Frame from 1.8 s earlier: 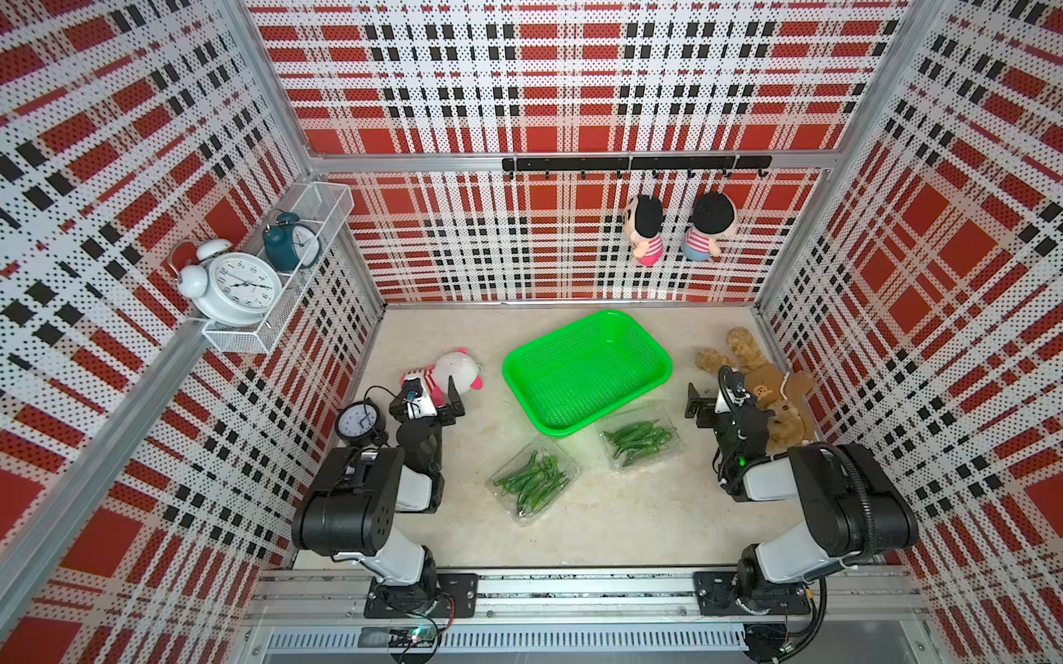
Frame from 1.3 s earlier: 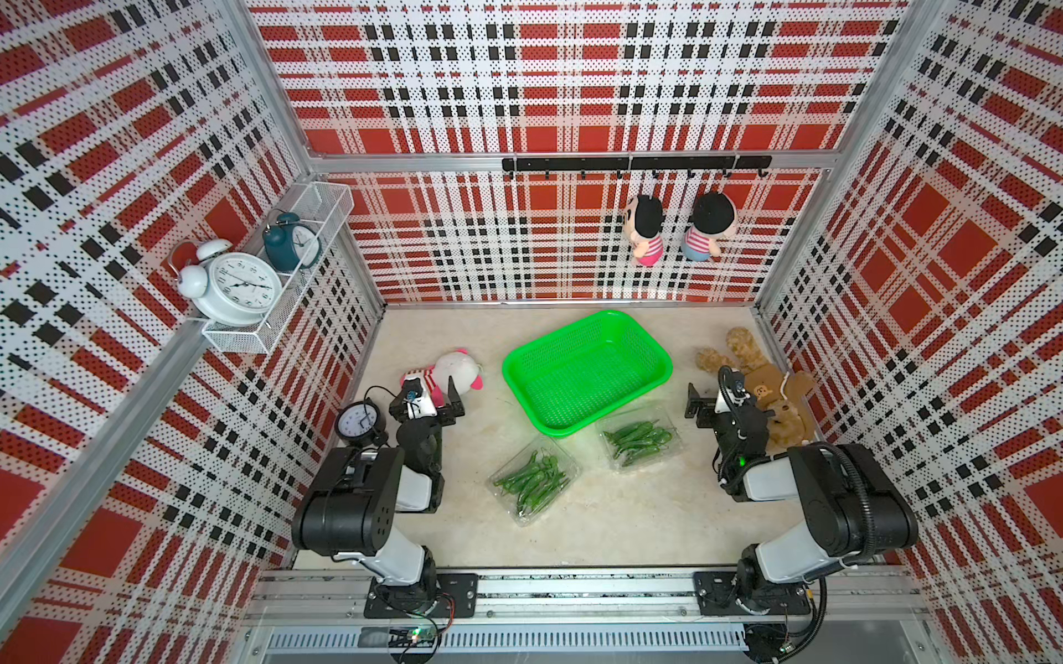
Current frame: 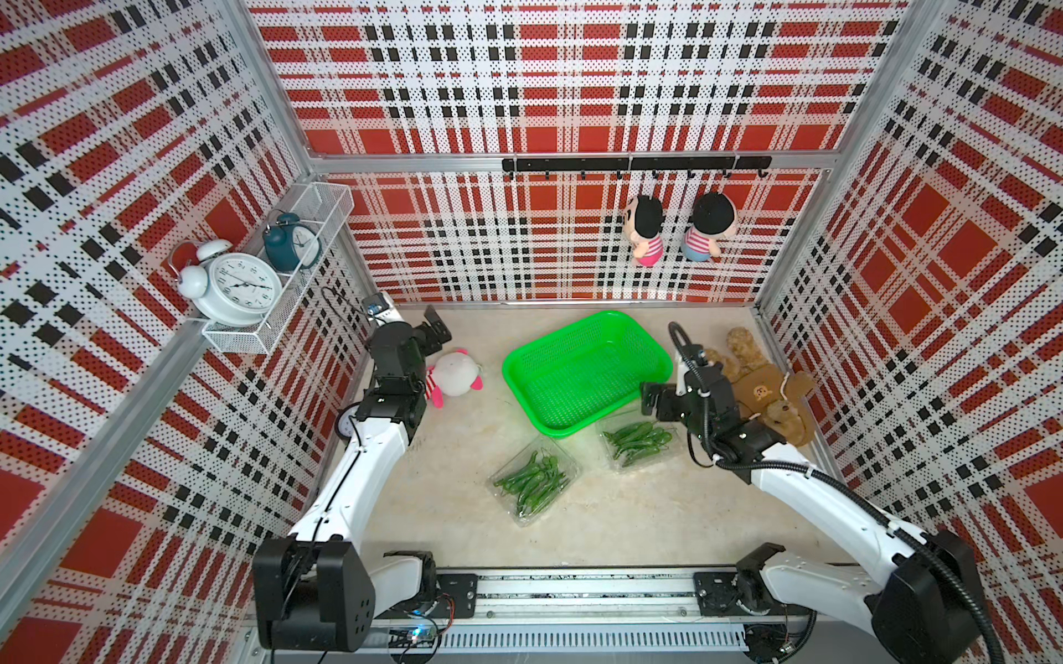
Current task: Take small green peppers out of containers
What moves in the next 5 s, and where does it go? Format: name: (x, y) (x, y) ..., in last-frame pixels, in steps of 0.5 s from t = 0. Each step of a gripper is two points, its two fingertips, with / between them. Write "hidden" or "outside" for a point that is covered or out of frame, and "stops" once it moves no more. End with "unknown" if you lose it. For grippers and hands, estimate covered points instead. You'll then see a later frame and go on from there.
green plastic basket: (586, 372) (586, 372) (583, 361) (580, 349) stops
small green pepper: (545, 480) (545, 480) (545, 480) (545, 480) (545, 480) (543, 479) (535, 476) (527, 473) stops
robot's left gripper: (392, 327)/(434, 309) (518, 410)/(559, 407) (505, 417)/(545, 407) (472, 427)/(511, 413) (494, 434)/(534, 428) (492, 433)/(531, 425) (482, 434)/(520, 420) (482, 443)/(520, 430) (492, 440)/(524, 431) stops
robot's right gripper: (642, 385)/(683, 386) (587, 460)/(622, 451) (553, 423)/(581, 418) (541, 395)/(573, 392) (570, 472)/(594, 463) (571, 493)/(586, 488) (542, 472)/(559, 467) (548, 483)/(561, 481) (546, 466)/(554, 467) stops

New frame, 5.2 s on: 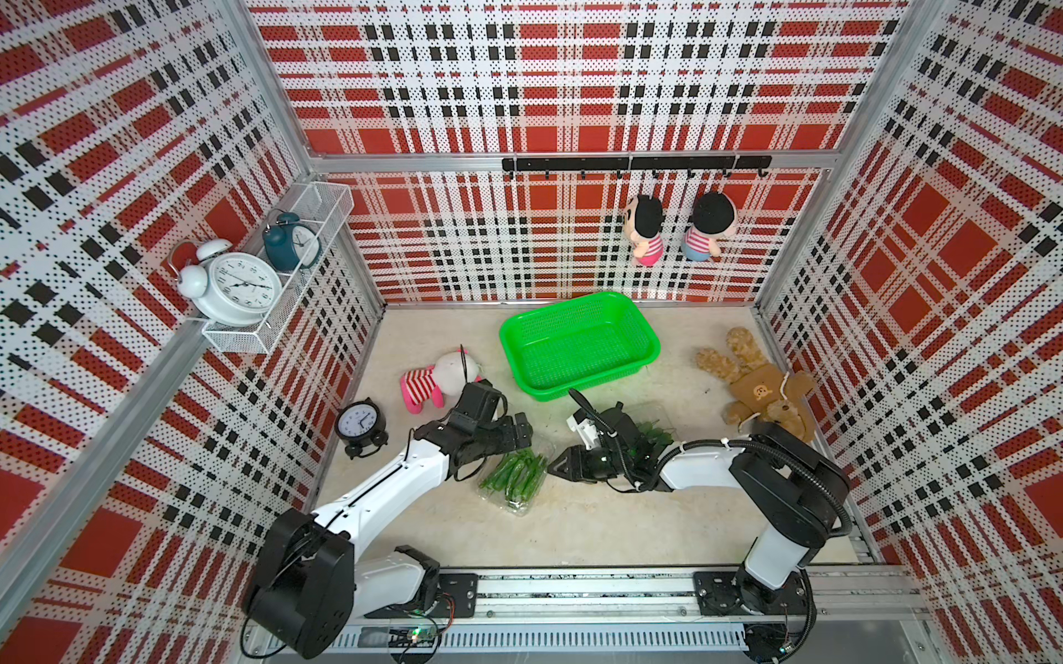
clear clamshell container: (517, 475) (519, 476) (520, 476) (520, 476) (520, 475) (523, 472) (525, 472) (523, 466) (523, 457) (523, 448) (525, 446)
small green pepper: (512, 468) (514, 469) (515, 470) (515, 470) (515, 470) (518, 468) (520, 467) (518, 461) (517, 452) (517, 442) hidden
small green pepper: (500, 473) (502, 474) (503, 475) (504, 475) (505, 475) (508, 473) (509, 474) (507, 470) (507, 460) (508, 450) hidden
robot's left gripper: (494, 441)/(532, 431) (495, 441)/(531, 432) (499, 447)/(534, 437) (498, 448)/(532, 437) (497, 450)/(531, 439) (499, 450)/(533, 438) (498, 444)/(537, 434) (483, 420)/(528, 413) (504, 435)/(549, 434) (521, 457)/(566, 465) (500, 449)/(544, 453)
robot's right gripper: (548, 472)/(558, 474) (569, 461)/(583, 463) (557, 465)/(570, 465) (557, 472)/(568, 473) (551, 469)/(562, 470) (544, 464)/(553, 467) (548, 463)/(550, 464) (543, 455)/(545, 455) (545, 453)/(546, 454) (539, 438)/(540, 439) (542, 447)/(543, 448)

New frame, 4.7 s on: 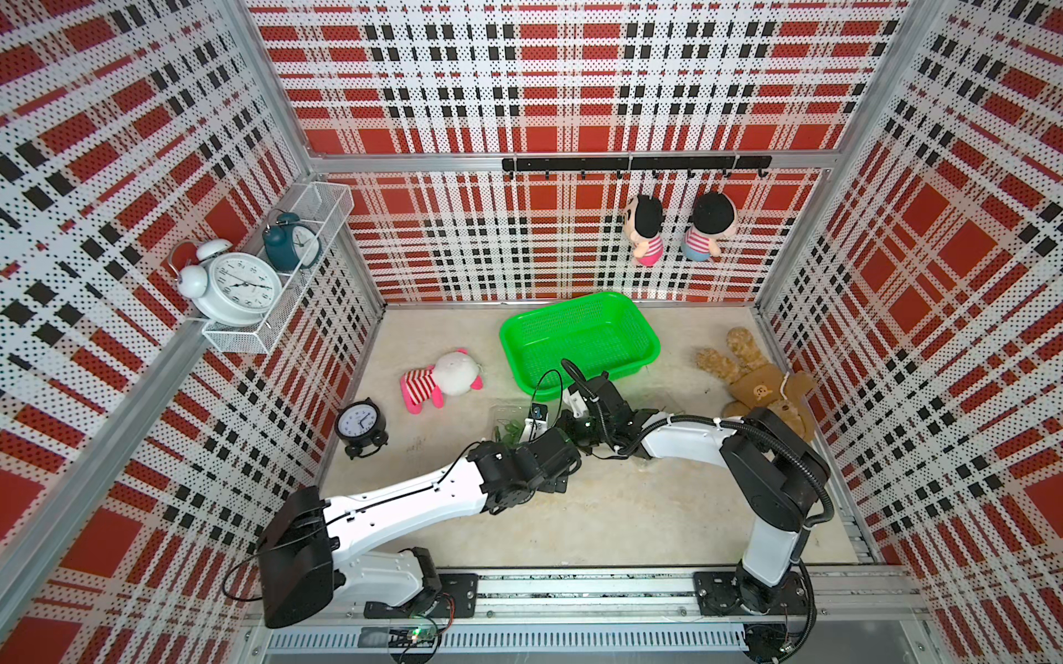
clear clamshell container: (523, 445) (526, 447) (529, 448) (532, 453) (533, 468) (532, 462) (531, 455) (531, 457) (531, 468) (522, 466) (507, 460)
small green pepper: (517, 438) hidden hidden hidden hidden hidden (525, 452) (525, 448) hidden (534, 465) (534, 460)
small green pepper: (508, 447) hidden hidden hidden hidden hidden (517, 456) (517, 453) hidden (523, 475) (522, 470)
robot's left gripper: (514, 456)/(559, 463) (508, 449)/(553, 455) (502, 445)/(546, 454) (502, 442)/(544, 453) (485, 432)/(530, 436) (517, 444)/(563, 455) (521, 450)/(564, 463) (504, 446)/(549, 453) (479, 440)/(524, 441) (440, 423)/(487, 411) (425, 416)/(471, 399)
robot's right gripper: (540, 440)/(541, 441) (541, 447)/(542, 448) (541, 448)/(542, 449) (549, 451)/(550, 452) (557, 459)/(558, 460) (553, 456)/(554, 456) (550, 456)/(551, 457) (549, 451)/(550, 451) (558, 463)/(559, 464) (562, 457)/(565, 458) (558, 428)/(580, 431)

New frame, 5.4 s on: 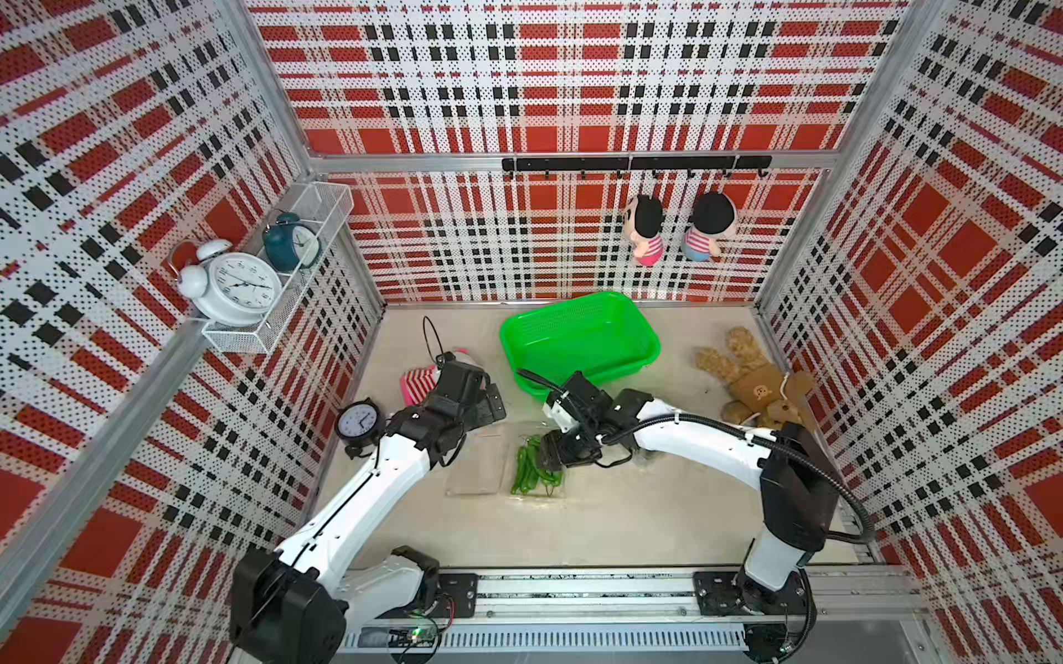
small green pepper: (533, 461) (536, 461) (538, 461) (538, 461) (538, 461) (538, 463) (540, 465) (538, 457) (543, 400) (550, 335) (550, 364)
small green pepper: (541, 470) (545, 470) (546, 470) (546, 470) (546, 470) (546, 470) (546, 468) (546, 461) (553, 405) (563, 339) (563, 367)
robot's right gripper: (540, 464)/(561, 460) (546, 469)/(560, 466) (550, 470)/(562, 467) (554, 465)/(559, 464) (545, 457)/(559, 455) (532, 463)/(547, 459) (535, 471)/(548, 467) (543, 471)/(548, 469) (535, 410)/(541, 409) (559, 342)/(564, 342) (558, 364)/(568, 365)

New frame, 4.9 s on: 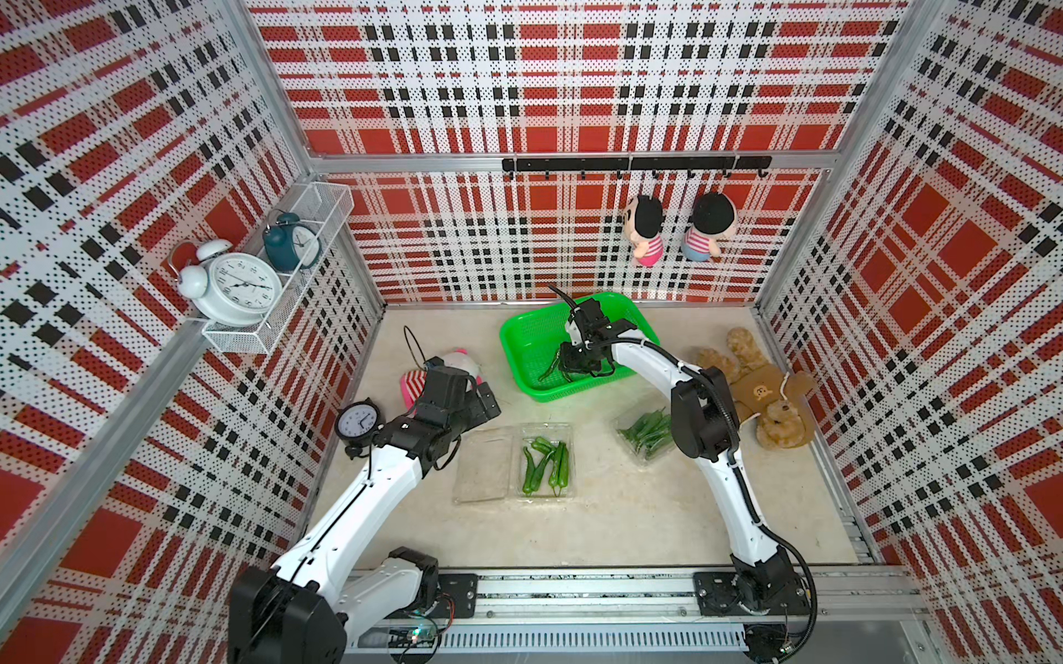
small green pepper: (563, 466) (563, 466) (563, 466) (563, 466) (563, 468) (561, 460) (544, 354) (564, 332) (575, 358) stops
robot's right gripper: (560, 366)/(566, 366) (559, 339)/(583, 339) (544, 457)/(568, 451) (539, 465)/(560, 461) (540, 466)/(553, 464) (547, 460)/(555, 458) (518, 352)/(526, 351) (559, 332)/(565, 333) (557, 346)/(580, 348) (556, 366)/(582, 365) (542, 463)/(563, 461)

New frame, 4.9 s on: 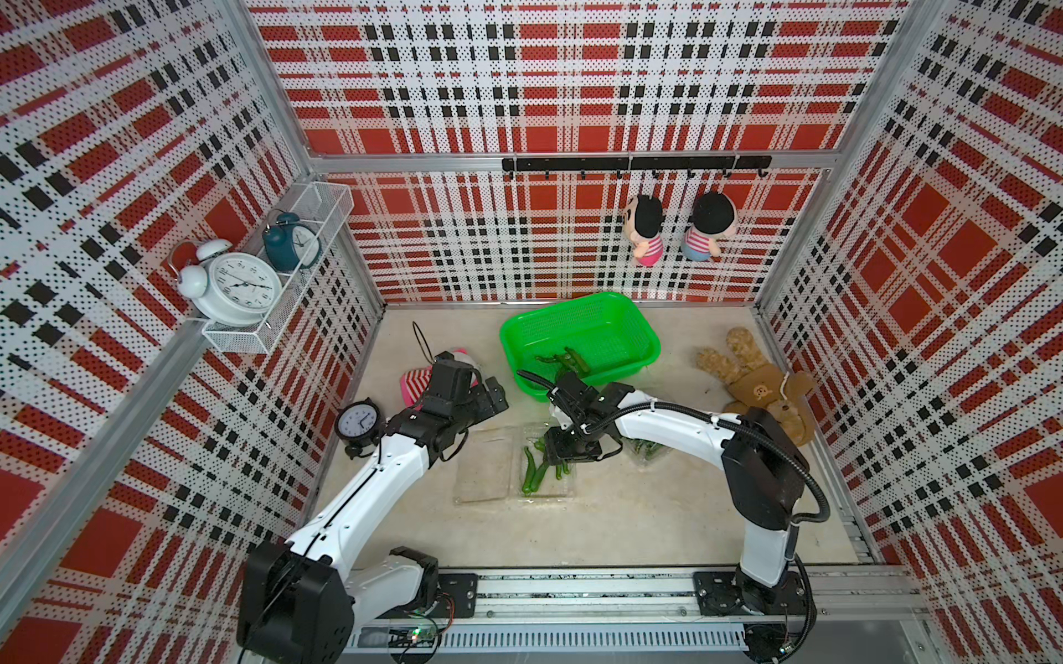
small green pepper: (530, 470) (530, 470) (533, 471) (525, 445) (557, 321) (563, 360) hidden hidden (565, 362) stops
robot's right gripper: (545, 462)/(566, 460) (531, 473)/(552, 472) (538, 474)/(549, 473) (528, 441)/(535, 441) (558, 311)/(564, 312) (570, 359)/(581, 361) (569, 338)/(596, 339) (544, 451)/(569, 441) (543, 465)/(568, 452) (538, 464)/(562, 453) (545, 461)/(555, 457)

